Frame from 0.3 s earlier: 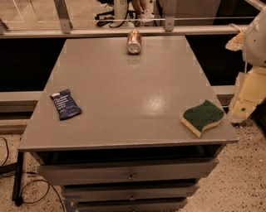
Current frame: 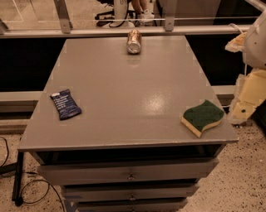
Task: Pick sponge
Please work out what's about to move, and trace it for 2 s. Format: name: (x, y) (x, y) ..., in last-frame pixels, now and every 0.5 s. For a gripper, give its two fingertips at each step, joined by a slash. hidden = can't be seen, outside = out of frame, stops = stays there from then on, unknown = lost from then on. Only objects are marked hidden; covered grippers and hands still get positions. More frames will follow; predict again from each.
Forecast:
robot gripper: (226, 48)/(233, 121) (219, 64)/(228, 131) (207, 78)/(219, 137) (193, 89)/(204, 140) (187, 106)/(194, 136)

